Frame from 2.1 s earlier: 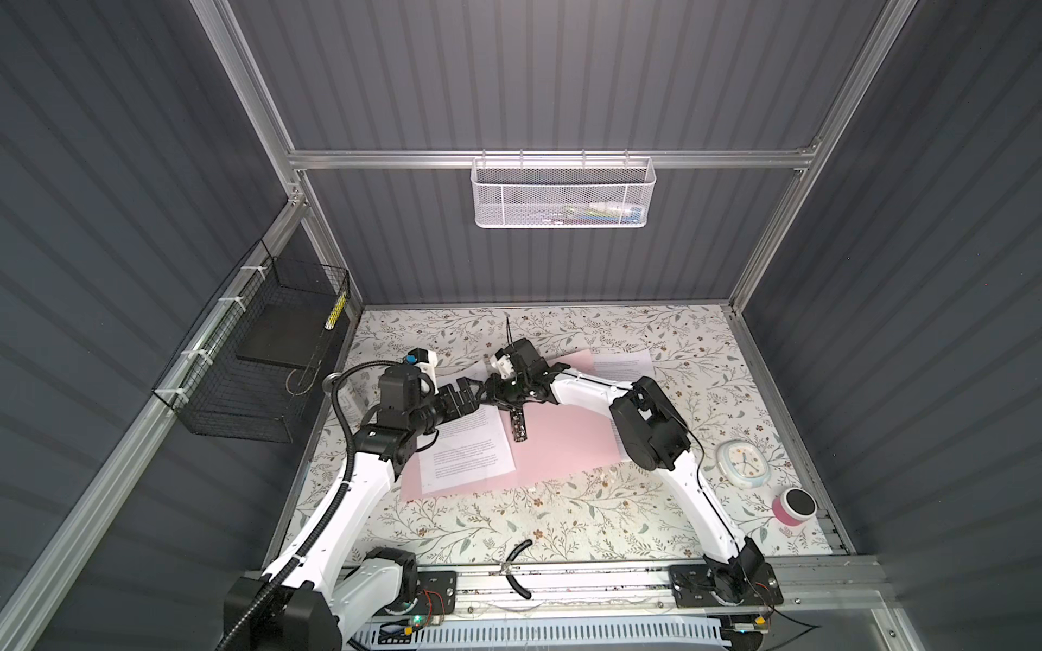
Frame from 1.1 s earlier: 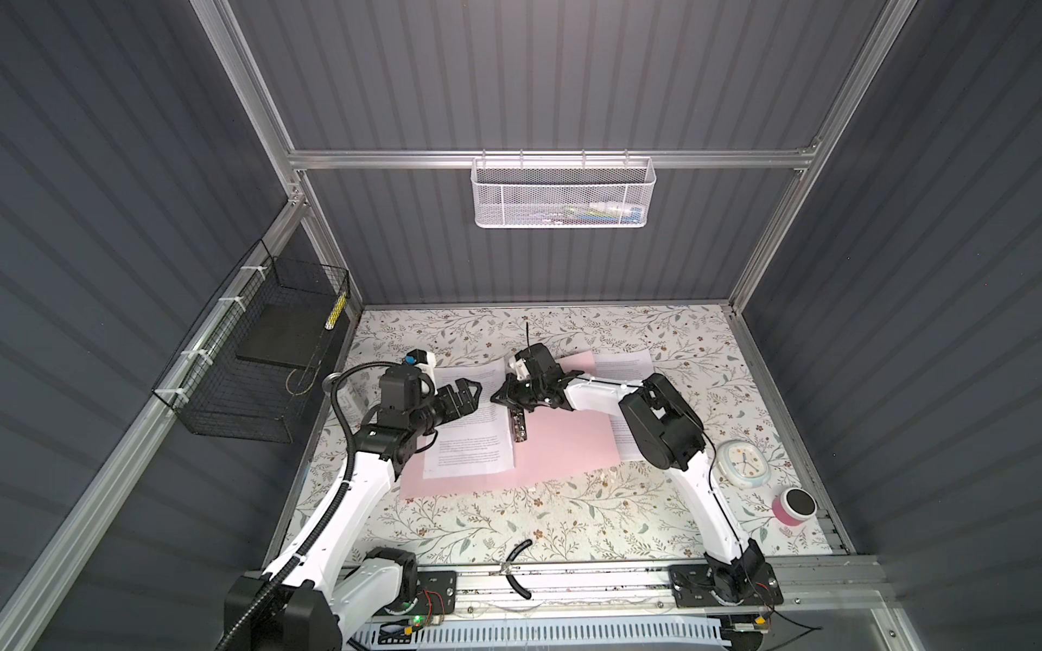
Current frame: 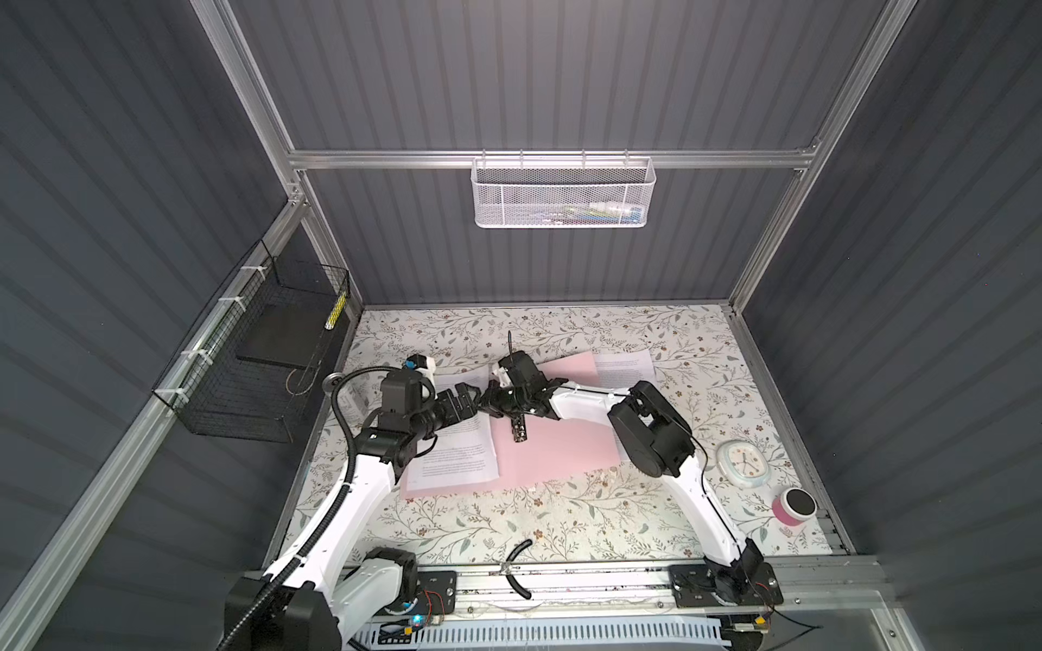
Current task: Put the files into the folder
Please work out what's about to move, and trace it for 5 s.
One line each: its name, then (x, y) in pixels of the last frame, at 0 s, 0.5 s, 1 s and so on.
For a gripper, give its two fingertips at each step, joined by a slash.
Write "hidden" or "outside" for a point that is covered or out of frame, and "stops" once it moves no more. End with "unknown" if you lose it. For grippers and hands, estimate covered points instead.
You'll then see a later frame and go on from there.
robot's left gripper: (445, 404)/(478, 391) (445, 408)/(477, 394) (443, 408)/(476, 395) (443, 408)/(476, 395) (444, 408)/(476, 394) (444, 407)/(477, 394) (445, 410)/(477, 397) (444, 411)/(476, 398) (453, 425)/(475, 417) (457, 444)/(470, 440) (441, 474)/(452, 467)
robot's right gripper: (472, 407)/(473, 408) (469, 413)/(470, 413) (468, 414)/(469, 414) (469, 404)/(476, 408) (475, 416)/(478, 417) (480, 422)/(480, 422) (476, 421)/(477, 421) (469, 417)/(481, 422) (524, 386)/(529, 388) (527, 427)/(533, 428) (517, 432)/(524, 432)

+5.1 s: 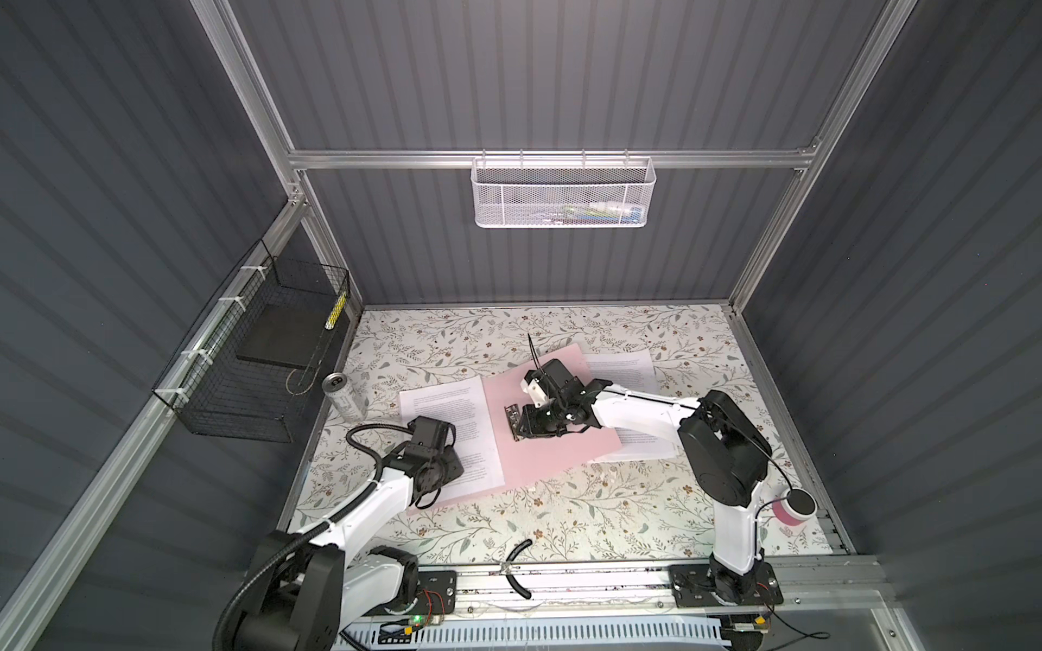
pink folder with metal clip: (500, 426) (503, 424) (506, 423) (506, 423) (508, 421) (513, 418) stops
white sheet with printed paragraphs: (449, 441) (451, 436) (454, 433) (454, 432) (456, 429) (460, 424) stops
robot's left gripper: (441, 473)/(455, 466) (450, 453)/(462, 447) (451, 448)/(463, 442) (451, 448)/(463, 442) (454, 444)/(462, 440) stops
robot's right gripper: (516, 432)/(523, 432) (513, 432)/(519, 432) (516, 435)/(522, 434) (517, 439)/(522, 439) (518, 437)/(519, 437) (524, 432)/(525, 432) (529, 430)/(530, 430) (530, 425)/(531, 426) (539, 420)/(542, 422) (528, 436)/(528, 437) (517, 390)/(518, 391)

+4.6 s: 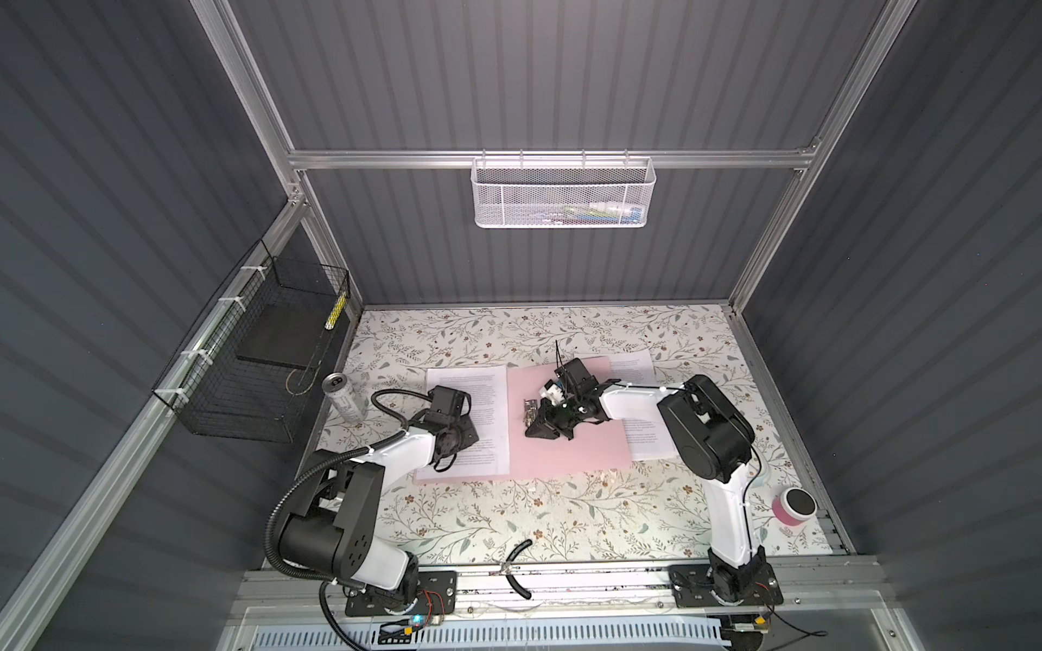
white sheet with printed paragraphs: (627, 405) (627, 405) (627, 405) (627, 405) (627, 405) (627, 405) (626, 405) (625, 394) (628, 368) (632, 343) (586, 347)
robot's left gripper: (460, 439)/(466, 436) (460, 439)/(466, 436) (456, 443)/(467, 438) (470, 396)/(492, 389) (496, 389)/(515, 385) (497, 395)/(514, 390) (496, 398)/(513, 394) (497, 398)/(512, 394) (497, 400)/(511, 396) (495, 404)/(509, 401) (488, 403)/(502, 399)
robot's right gripper: (526, 434)/(527, 435) (518, 387)/(518, 388) (560, 367)/(570, 372) (657, 368)/(671, 373) (658, 381)/(673, 387) (650, 387)/(664, 392) (654, 388)/(658, 390) (656, 388)/(656, 389) (663, 369)/(664, 369) (640, 323)/(641, 323) (594, 305)/(594, 305)

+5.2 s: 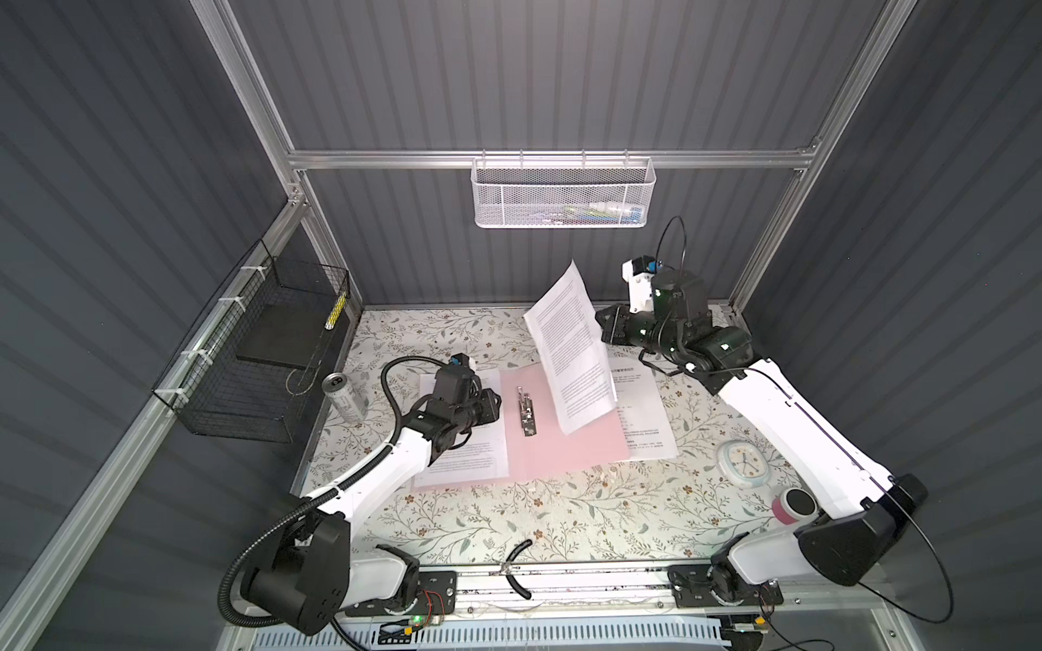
white sheet with printed paragraphs: (571, 348) (582, 446) (583, 452) (583, 452) (583, 451) (578, 442) (576, 423) (571, 414) stops
robot's right gripper: (597, 315)/(598, 315) (612, 383)/(613, 384) (617, 400)/(633, 406) (619, 421)/(635, 428) (615, 421)/(624, 425) (614, 411)/(615, 411) (603, 390)/(604, 390) (589, 375)/(590, 375) stops

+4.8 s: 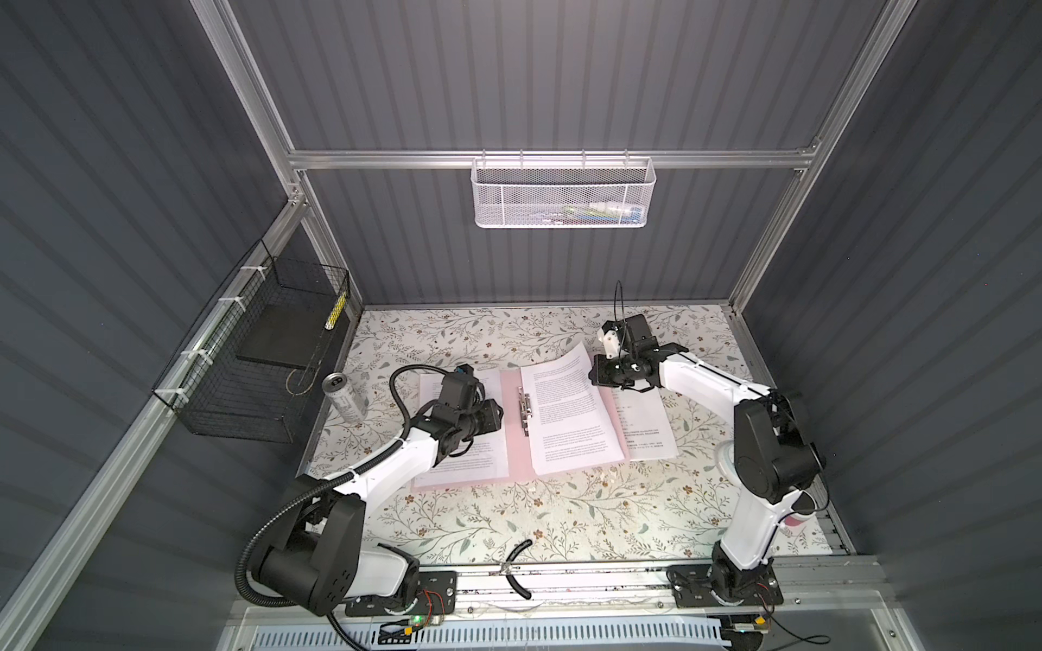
white sheet with heading and list: (628, 409) (628, 409) (628, 409) (628, 409) (628, 409) (628, 409) (626, 409) (624, 407) (633, 394) (614, 368) (595, 342)
robot's left gripper: (487, 415)/(503, 412) (487, 417)/(503, 413) (486, 417)/(503, 413) (489, 412)/(507, 408) (495, 410)/(512, 406) (498, 412)/(514, 408) (501, 413)/(516, 409) (501, 412)/(517, 408) (502, 409)/(517, 406) (504, 405)/(519, 402) (498, 397)/(514, 394)
robot's right gripper: (589, 376)/(590, 376) (591, 377)/(592, 377) (588, 375)/(604, 377) (674, 382)/(694, 391) (665, 409)/(683, 420) (656, 408)/(671, 417) (654, 412)/(662, 416) (658, 414)/(659, 415) (668, 389)/(669, 390) (667, 341)/(667, 341) (627, 315)/(628, 315)

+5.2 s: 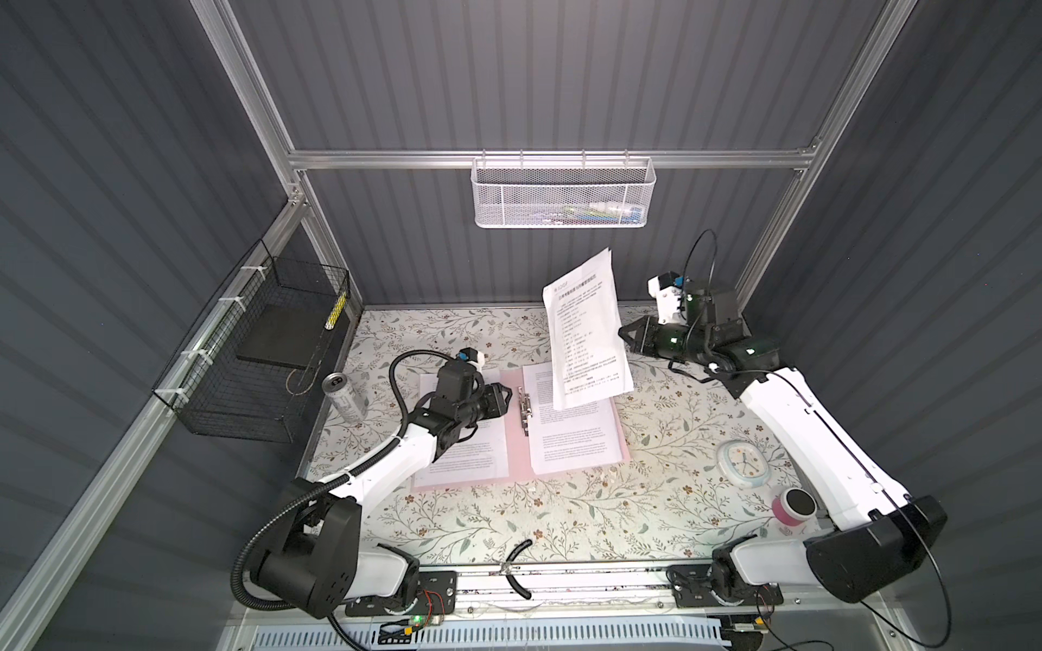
white sheet with heading and list: (588, 332) (563, 407) (567, 402) (568, 409) (565, 410) (567, 415) (573, 420) stops
robot's right gripper: (620, 332)/(620, 332) (593, 394)/(593, 395) (599, 390)/(600, 390) (600, 395)/(601, 395) (595, 398)/(596, 398) (596, 403)/(600, 405) (605, 382)/(623, 385) (564, 388)/(573, 389) (552, 402)/(553, 402) (552, 414)/(552, 414) (551, 417)/(551, 417)

